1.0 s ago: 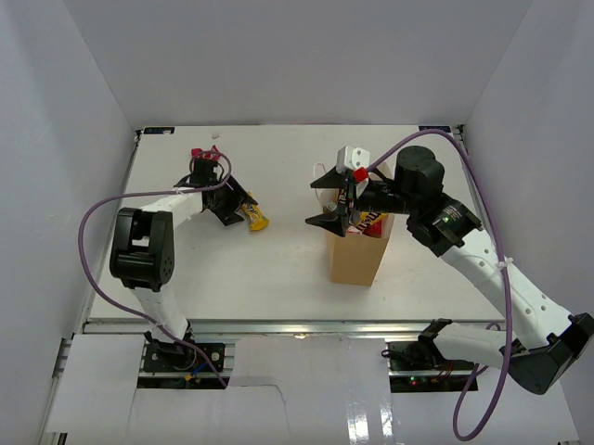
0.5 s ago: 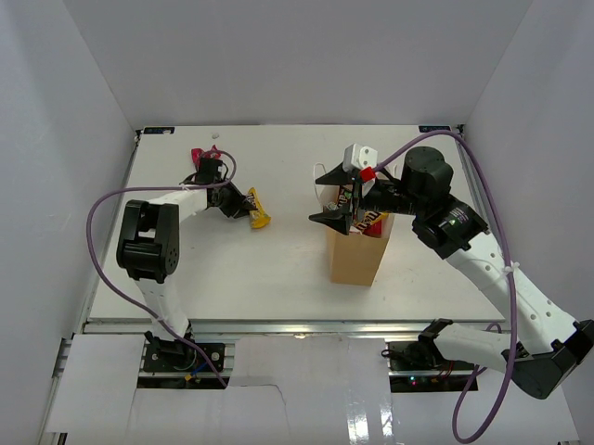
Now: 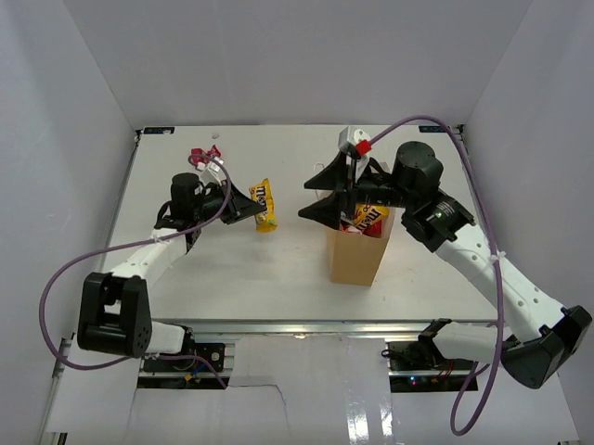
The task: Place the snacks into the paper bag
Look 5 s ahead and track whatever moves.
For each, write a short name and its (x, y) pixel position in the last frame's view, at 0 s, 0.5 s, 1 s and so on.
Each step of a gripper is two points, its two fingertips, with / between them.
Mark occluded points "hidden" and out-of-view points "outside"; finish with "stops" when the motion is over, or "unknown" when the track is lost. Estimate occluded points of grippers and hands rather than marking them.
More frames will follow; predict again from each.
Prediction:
yellow M&M's packet: (264, 205) (258, 204) (262, 214) (264, 215) (304, 173) (348, 160) (347, 197) (346, 203) stops
pink-red candy packet: (206, 156) (206, 156) (206, 156) (206, 156) (206, 156) (206, 156) (206, 156) (207, 156) (209, 153) (209, 158) (219, 178)
robot's left gripper: (261, 208)/(263, 207) (257, 206)/(259, 207) (261, 216)/(262, 217) (262, 217)/(265, 219) (244, 204)/(259, 211) (210, 190)/(233, 176) (190, 189)/(206, 168) (195, 173)/(201, 150) (202, 162)/(203, 154) (203, 164)/(203, 164) (210, 185)/(210, 185)
robot's right gripper: (298, 210)/(304, 185) (273, 196)/(286, 187) (256, 207)/(267, 198) (255, 201)/(257, 199) (277, 170)/(277, 169) (352, 138)/(353, 138) (344, 174)/(364, 154) (344, 184)/(361, 152) (346, 183)/(363, 152) (347, 182)/(365, 152) (341, 194)/(353, 161)

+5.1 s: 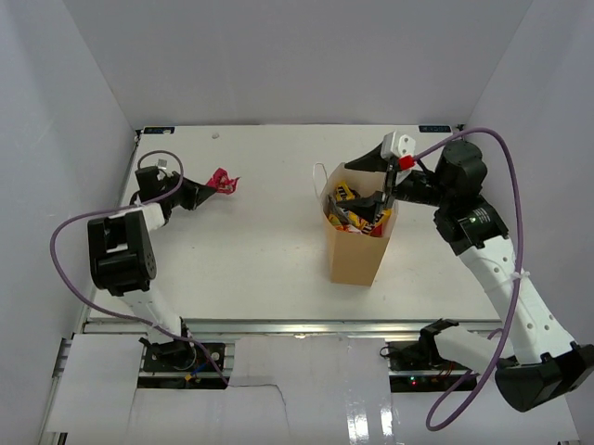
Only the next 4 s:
pink-red candy packet: (222, 182) (243, 206) (257, 223) (258, 234) (282, 207) (331, 169) (355, 204) stops
robot's left gripper: (214, 189)/(214, 189) (238, 211)/(238, 211) (247, 230)/(247, 230) (249, 243)/(249, 243) (238, 222)/(244, 219) (225, 214)/(237, 215) (226, 219)/(238, 219) (200, 214)/(223, 214) (190, 215)/(216, 212)
robot's right gripper: (335, 201)/(343, 166) (276, 269)/(258, 233) (273, 262)/(250, 238) (261, 246)/(254, 239) (265, 238)/(262, 232) (344, 161)/(349, 154) (338, 187)/(363, 164) (392, 151)/(432, 136) (422, 193)/(462, 186)

